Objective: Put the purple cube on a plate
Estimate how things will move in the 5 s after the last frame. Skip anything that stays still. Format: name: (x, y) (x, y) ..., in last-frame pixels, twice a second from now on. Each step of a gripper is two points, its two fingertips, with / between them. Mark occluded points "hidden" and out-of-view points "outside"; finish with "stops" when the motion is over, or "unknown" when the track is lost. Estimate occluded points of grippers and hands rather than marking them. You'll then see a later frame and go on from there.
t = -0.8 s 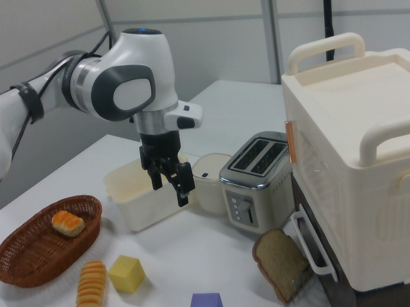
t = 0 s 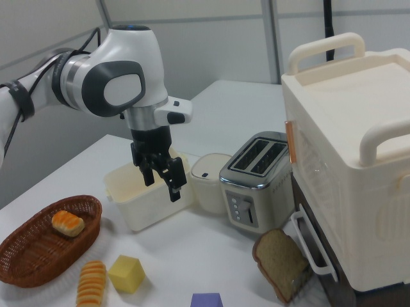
gripper: (175, 199)/(152, 185) (176, 199)/(152, 185) (177, 200)/(153, 186) (177, 201)/(154, 186) (182, 206)/(157, 192) (216, 262)/(181, 251) (220, 304)/(184, 299) (215, 306)/(194, 304) (228, 292)/(204, 287) outside outside

